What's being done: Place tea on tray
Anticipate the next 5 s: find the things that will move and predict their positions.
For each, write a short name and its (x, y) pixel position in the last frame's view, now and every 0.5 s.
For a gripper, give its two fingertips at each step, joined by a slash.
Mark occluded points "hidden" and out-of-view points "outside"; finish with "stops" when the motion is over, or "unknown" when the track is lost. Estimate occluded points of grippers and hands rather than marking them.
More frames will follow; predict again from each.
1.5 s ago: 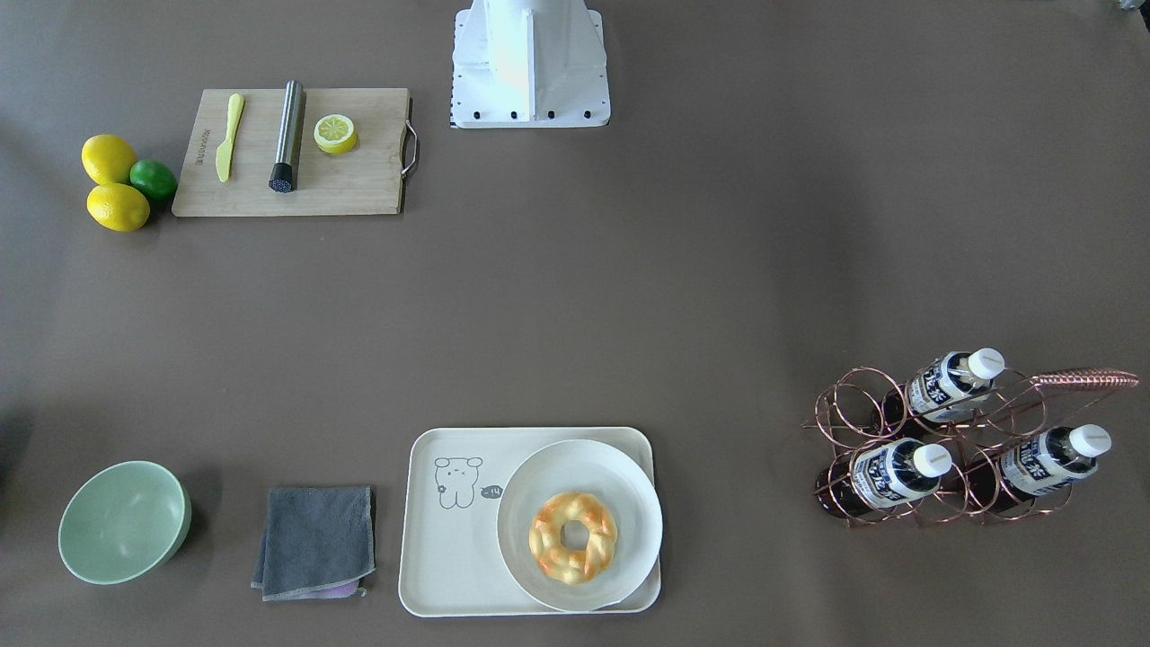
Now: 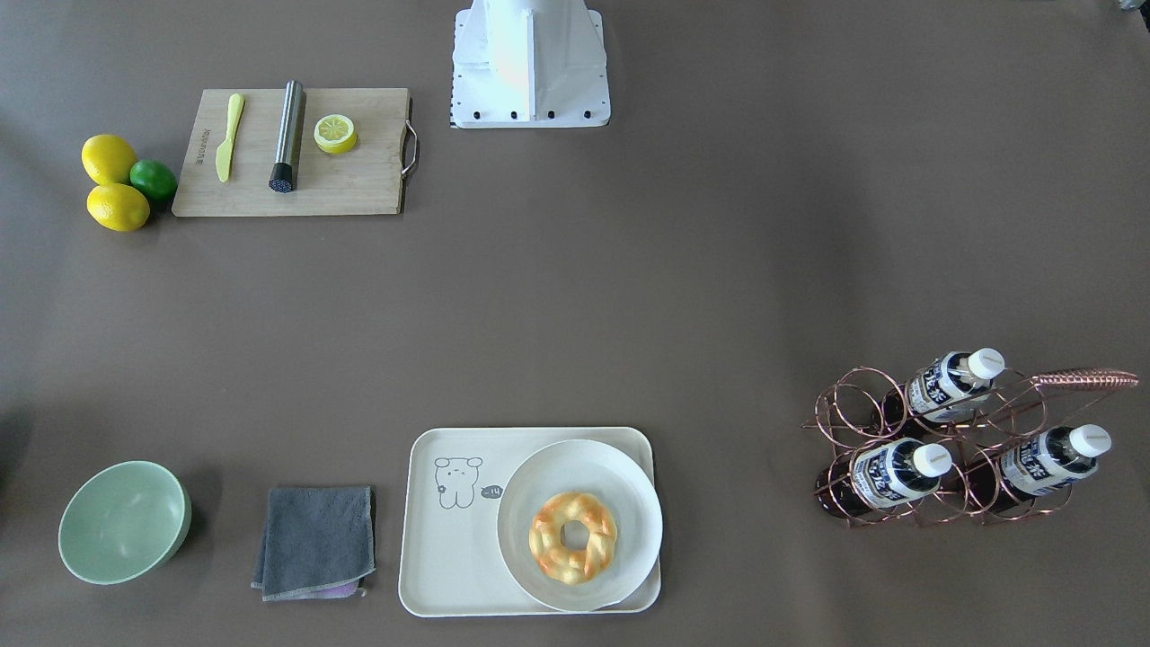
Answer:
right gripper: outside outside outside outside (1111, 297)/(1142, 312) (1036, 309)/(1102, 323) (982, 322)/(1071, 337) (972, 341)/(1059, 356) (966, 356)/(1051, 369) (966, 364)/(1046, 374) (965, 372)/(1040, 379)

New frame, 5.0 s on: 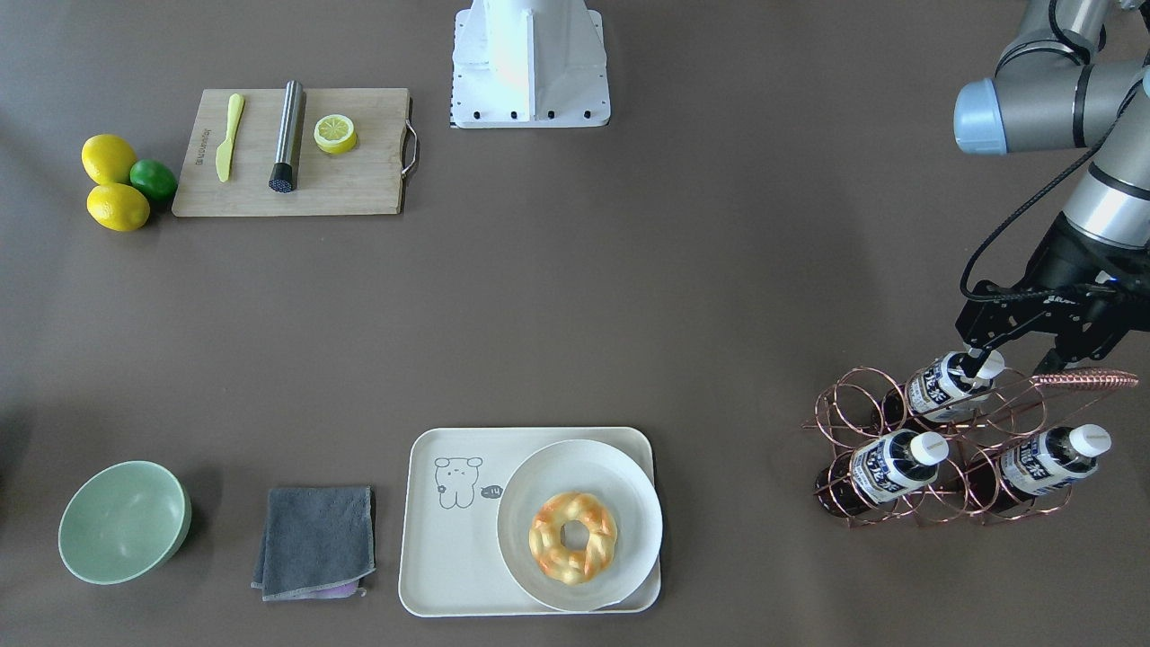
dark tea bottle with white cap: (940, 390) (940, 390) (941, 390) (942, 390) (948, 386) (954, 382) (951, 364) (928, 315) (906, 266) (767, 246) (612, 230)
right gripper: (965, 372)/(1040, 379) (967, 371)/(1032, 378) (970, 370)/(1023, 377) (972, 368)/(1015, 376) (980, 365)/(1021, 372) (988, 362)/(1027, 369) (989, 340)/(1027, 348) (972, 281)/(1012, 288) (956, 221)/(997, 228) (793, 202)/(831, 208) (611, 189)/(645, 192)

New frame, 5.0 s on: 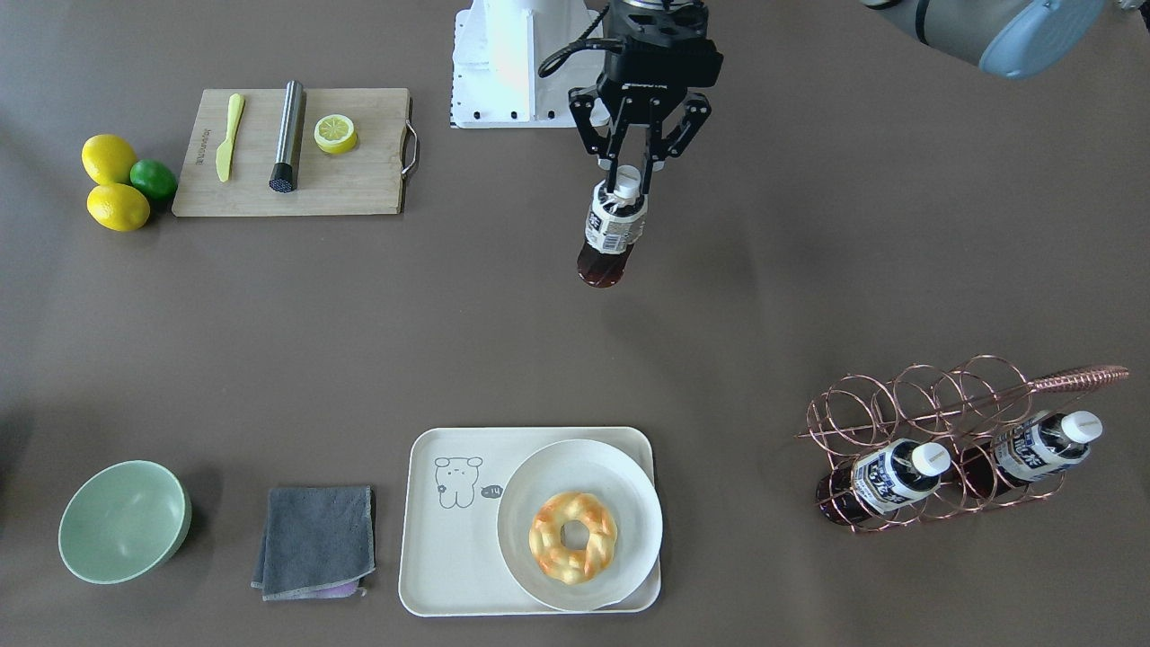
dark tea bottle with white cap: (611, 230) (579, 231) (547, 231) (525, 232) stops
right gripper: (609, 189)/(643, 192) (572, 193)/(605, 195) (535, 197)/(568, 198) (510, 199)/(549, 199) (514, 199)/(575, 199) (519, 198)/(602, 199) (611, 235)/(697, 238) (749, 279)/(832, 282) (878, 287)/(946, 292) (998, 279)/(1048, 288) (1118, 271)/(1148, 284)

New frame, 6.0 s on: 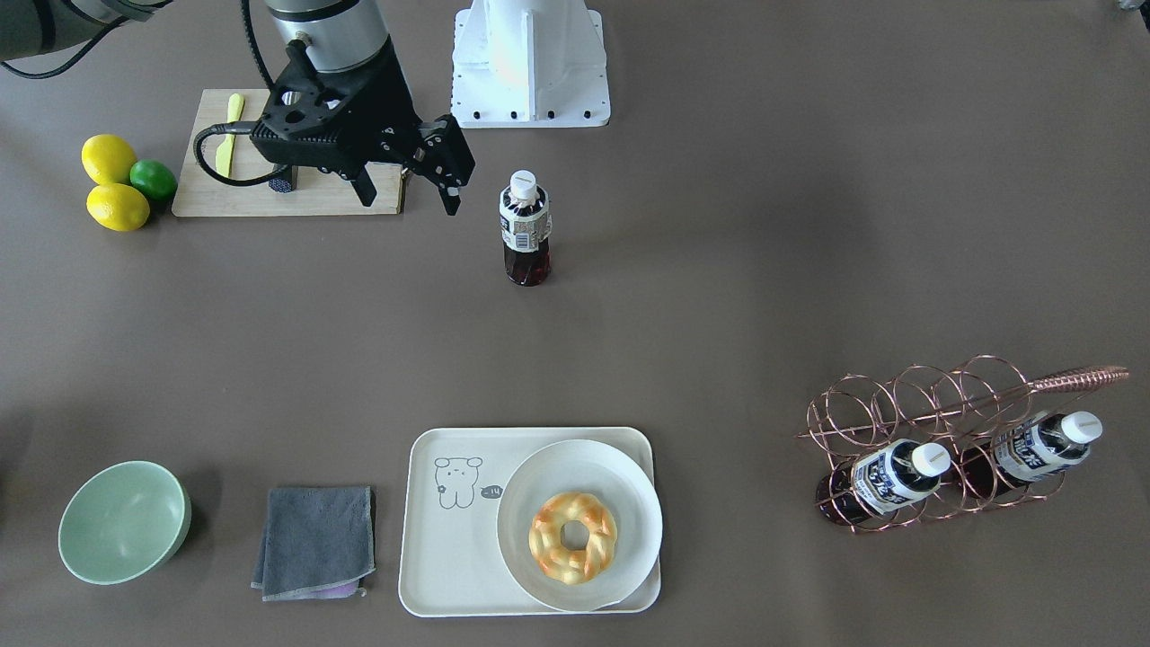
dark tea bottle with white cap: (525, 232) (525, 232) (525, 232) (525, 232) (525, 232) (525, 232) (525, 234) (526, 236) (510, 274) (472, 361) (433, 448)
left gripper: (368, 203)/(453, 212) (407, 193)/(487, 202) (446, 184)/(522, 193) (483, 174)/(555, 183) (487, 180)/(548, 188) (490, 186)/(542, 193) (495, 191)/(538, 198) (500, 195)/(535, 202) (485, 238)/(517, 246) (444, 334)/(478, 342) (402, 430)/(439, 438)

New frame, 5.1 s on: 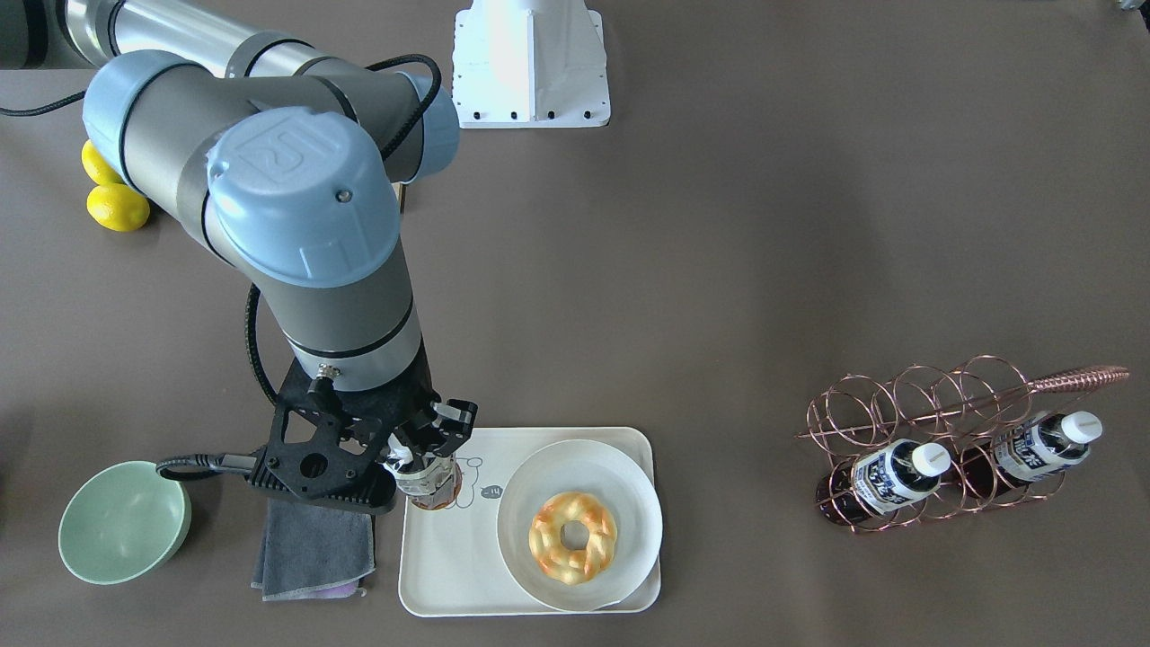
dark tea bottle with white cap: (422, 473) (428, 481) (433, 490) stops
left gripper: (390, 457)/(428, 465) (392, 465)/(440, 477) (394, 474)/(453, 489) (389, 465)/(461, 483) (368, 416)/(458, 433) (288, 356)/(388, 372) (126, 282)/(226, 300) outside outside outside outside

